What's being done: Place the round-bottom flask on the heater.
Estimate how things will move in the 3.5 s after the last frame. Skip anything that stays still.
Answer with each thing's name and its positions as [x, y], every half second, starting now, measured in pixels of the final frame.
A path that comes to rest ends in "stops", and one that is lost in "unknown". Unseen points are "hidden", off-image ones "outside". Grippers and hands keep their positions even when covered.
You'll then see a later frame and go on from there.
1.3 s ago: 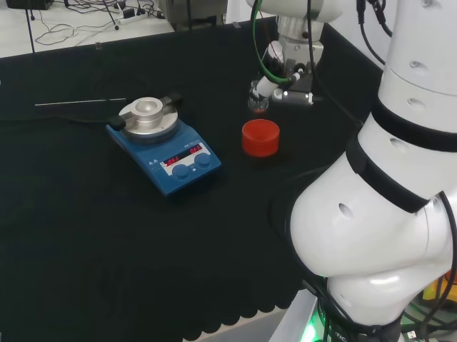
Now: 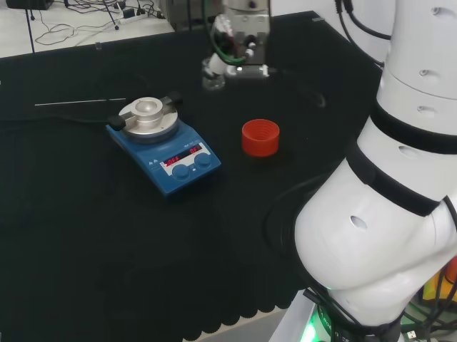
glass round-bottom flask: [213, 76] [176, 81] [160, 83] [154, 88] [148, 94] [148, 96] [147, 99] [147, 100]
robot's hand: [211, 73] [173, 76] [156, 78] [149, 84] [143, 89] [140, 92] [141, 95] [143, 92]

